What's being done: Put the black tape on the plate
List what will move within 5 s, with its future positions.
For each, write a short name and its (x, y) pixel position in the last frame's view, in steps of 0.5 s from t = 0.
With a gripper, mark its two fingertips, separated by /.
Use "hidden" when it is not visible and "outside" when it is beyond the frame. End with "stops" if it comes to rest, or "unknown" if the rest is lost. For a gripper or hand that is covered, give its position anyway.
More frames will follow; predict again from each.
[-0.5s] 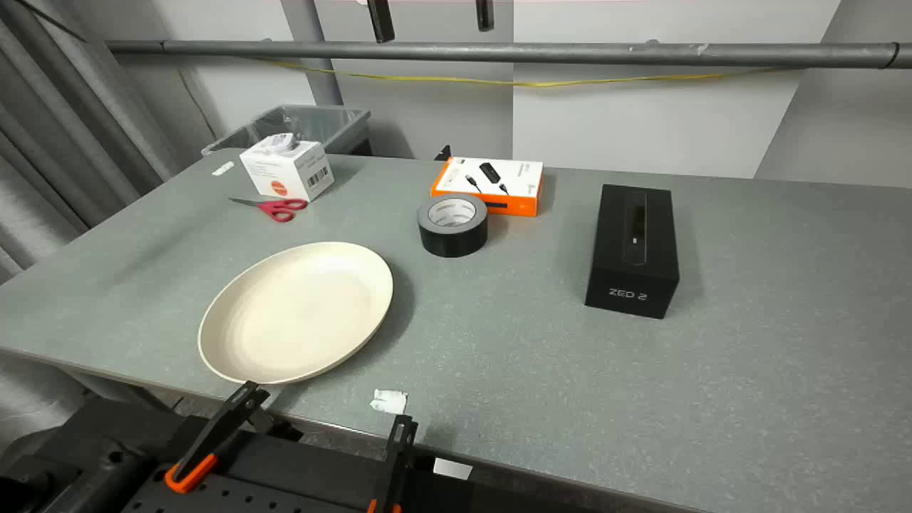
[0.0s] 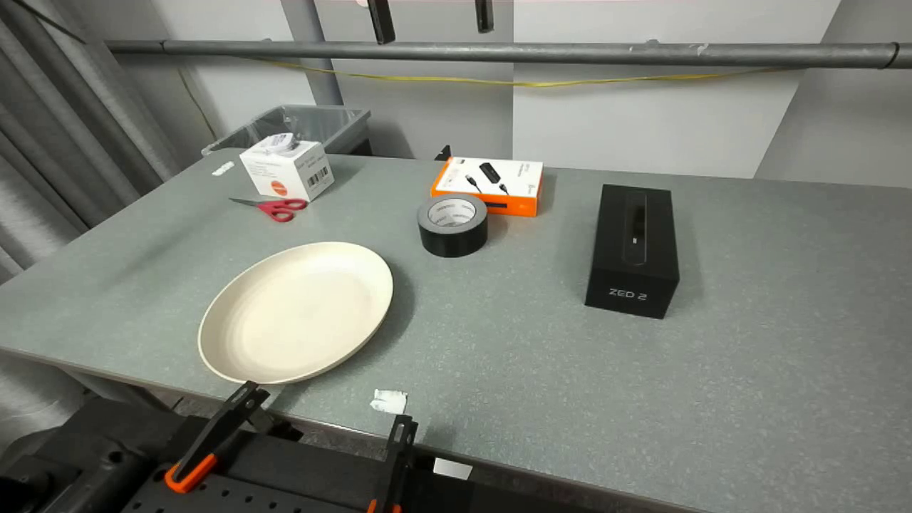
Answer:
black tape roll: (453, 225) (453, 225) (453, 225) (453, 225) (451, 221) (449, 217) (423, 207) (358, 227) (292, 265) (292, 279) (292, 292)
robot gripper: (386, 41)/(486, 31) (404, 93)/(490, 88) (422, 145)/(494, 144) (440, 194)/(497, 197) (451, 202)/(489, 205) (462, 210)/(481, 213) (442, 202)/(455, 203) (378, 218)/(394, 213) (314, 251)/(334, 242) (310, 266)/(339, 256) (306, 279)/(342, 268)

